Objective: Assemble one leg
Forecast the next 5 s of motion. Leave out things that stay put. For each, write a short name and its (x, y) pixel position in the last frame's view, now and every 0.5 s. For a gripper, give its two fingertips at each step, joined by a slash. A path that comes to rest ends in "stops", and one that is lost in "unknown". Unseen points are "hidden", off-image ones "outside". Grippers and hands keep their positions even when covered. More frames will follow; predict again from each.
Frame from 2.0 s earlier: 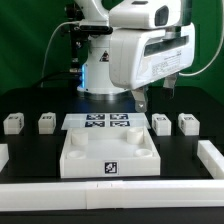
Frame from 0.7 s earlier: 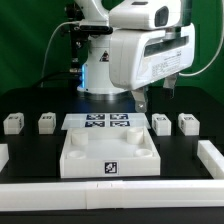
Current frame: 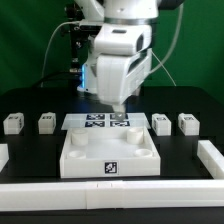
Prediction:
white square tabletop: (110, 152) (110, 152) (110, 152) (110, 152) (110, 152) (110, 152) (110, 151) (113, 153) (126, 159) (144, 165) (162, 166)
gripper: (127, 116)/(138, 104) (112, 122)/(123, 109) (114, 126)/(117, 113) (115, 137)/(112, 121) (115, 141)/(112, 125) (113, 138)/(112, 128) (113, 134)/(113, 132) (113, 134)/(113, 132) (130, 141)/(130, 139) (146, 147)/(145, 145) (158, 147)/(157, 145)

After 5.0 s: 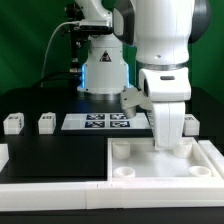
gripper: (158, 147)/(157, 145) (156, 148)/(155, 146) (159, 154)/(155, 140) (156, 139)/(154, 125) (149, 121)/(151, 109) (145, 121)/(154, 110) (146, 117)/(174, 112) (167, 116)/(198, 113) (176, 117)/(207, 113) (176, 117)/(206, 114) (179, 118)/(208, 116)

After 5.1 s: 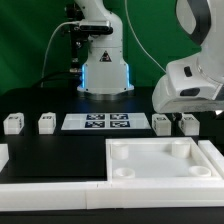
white table leg with tags: (189, 124) (189, 124) (189, 124) (189, 124) (189, 124) (189, 124) (190, 124) (190, 119) (188, 110) (189, 107) (189, 107)
gripper: (180, 119)/(209, 117) (183, 122)/(212, 120) (180, 124)/(209, 122) (180, 127)/(208, 125) (178, 129)/(206, 127) (177, 128)/(204, 127) (185, 128)/(197, 127) (186, 126)/(198, 126) (183, 109)/(196, 109) (185, 109)/(199, 109) (176, 102)/(190, 101)

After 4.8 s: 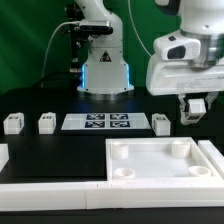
white table leg with tags: (193, 112) (183, 100) (177, 92) (178, 91) (176, 97) (173, 101) (172, 108) (176, 111) (177, 113) (181, 118) (181, 126)
gripper: (187, 110)/(201, 109) (173, 94)/(187, 93) (172, 95)/(187, 93) (171, 88)/(186, 86) (170, 91)/(185, 89) (166, 93)/(182, 91) (163, 99)/(179, 98) (168, 101)/(186, 99) (168, 102)/(185, 101) (173, 105)/(192, 104) (170, 113)/(189, 112)

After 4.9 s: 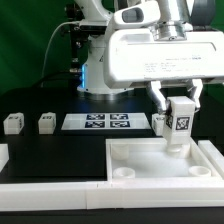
white table leg with tags: (179, 125) (191, 131) (196, 134) (198, 136) (202, 140) (205, 142) (206, 142) (204, 144) (202, 147) (201, 148) (201, 149)
gripper: (170, 112)/(188, 111) (183, 119)/(202, 118) (188, 122)/(206, 120) (189, 124)/(207, 122) (193, 129)/(211, 127) (197, 129)/(215, 127) (198, 129)/(216, 127) (196, 131)/(214, 129) (195, 138)/(212, 136) (195, 138)/(213, 136) (186, 135)/(222, 131)

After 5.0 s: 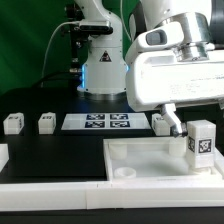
white square tabletop: (160, 165) (160, 165) (160, 165) (160, 165) (160, 165) (160, 165) (164, 164) (166, 163) stops
gripper: (186, 135)/(222, 131) (182, 133)/(222, 128) (184, 131)/(222, 126) (187, 128)/outside (186, 131)/outside (185, 140)/(222, 130) (195, 138)/(212, 133) (194, 137)/(213, 134) (194, 136)/(215, 137) (200, 134)/(215, 139) (195, 132)/outside

